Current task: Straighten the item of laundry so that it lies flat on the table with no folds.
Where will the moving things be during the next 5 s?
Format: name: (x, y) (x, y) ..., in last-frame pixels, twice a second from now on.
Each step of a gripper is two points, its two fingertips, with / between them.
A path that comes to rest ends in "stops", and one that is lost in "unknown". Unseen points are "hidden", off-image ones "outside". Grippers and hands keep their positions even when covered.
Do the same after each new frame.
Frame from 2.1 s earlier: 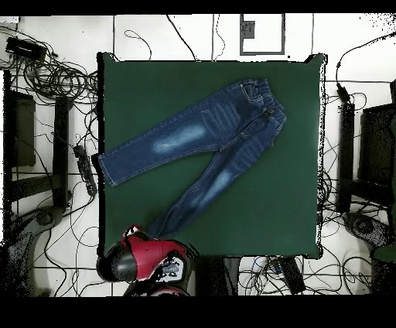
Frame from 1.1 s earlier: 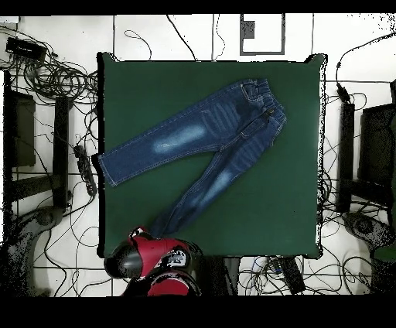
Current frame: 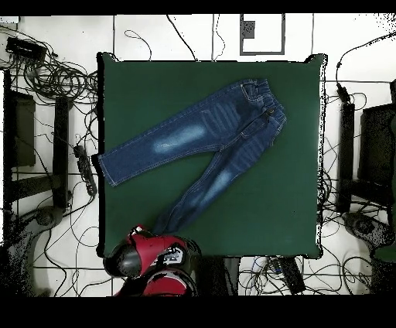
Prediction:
gripper: (152, 233)/(152, 233) (149, 231)/(149, 231) (139, 222)/(139, 222) (138, 221)/(139, 222) (136, 219)/(143, 228) (136, 219)/(143, 228) (128, 207)/(135, 216) (124, 176)/(131, 187) (107, 152)/(116, 163) (123, 150)/(131, 161) (152, 152)/(160, 162)

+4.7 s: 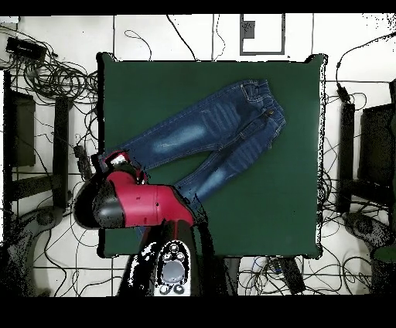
gripper: (137, 151)/(145, 161) (163, 153)/(170, 163) (181, 156)/(188, 165) (196, 156)/(203, 164) (217, 154)/(224, 163) (224, 147)/(231, 156) (228, 138)/(235, 147) (237, 133)/(245, 142) (251, 124)/(260, 132) (258, 114)/(268, 121) (259, 110)/(268, 117)

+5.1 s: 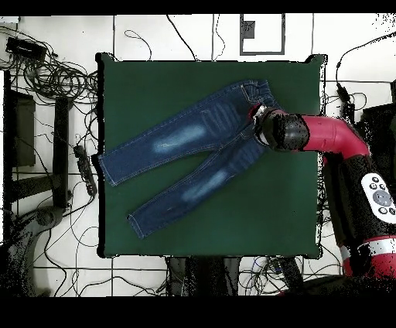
blue denim jeans: (197, 150) (198, 150) (199, 149) (200, 146) (200, 140) stops
gripper: (259, 110)/(268, 117) (262, 110)/(271, 116) (263, 108)/(273, 114) (256, 97)/(266, 102) (247, 81)/(257, 86) (245, 76)/(255, 82) (253, 83)/(264, 88) (289, 85)/(300, 91) (311, 82)/(323, 89) (300, 77)/(312, 83) (285, 79)/(296, 84)

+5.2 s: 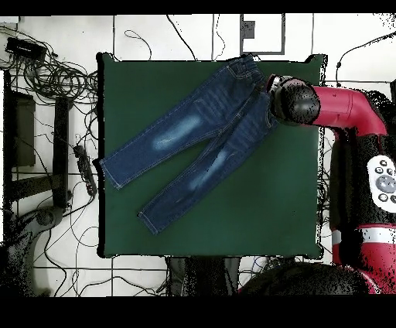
blue denim jeans: (200, 137) (200, 137) (200, 137) (201, 137) (204, 137) (204, 137) (204, 137) (205, 137) (208, 136) (214, 133) (217, 132)
gripper: (281, 81)/(292, 86) (274, 96)/(285, 101) (270, 100)/(281, 105) (271, 98)/(282, 103) (279, 97)/(282, 98) (280, 97)/(281, 98) (280, 97)/(281, 98) (281, 97)/(282, 98) (284, 98)/(285, 99) (295, 100)/(296, 101) (297, 100)/(298, 101)

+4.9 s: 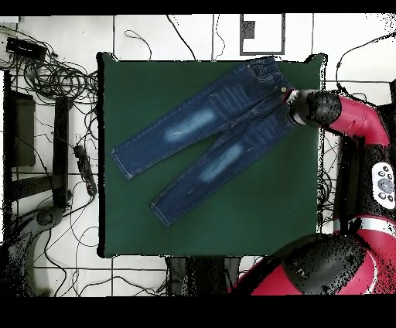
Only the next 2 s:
gripper: (297, 100)/(298, 101) (295, 98)/(304, 103) (296, 98)/(306, 103) (295, 98)/(306, 103) (292, 89)/(304, 93)

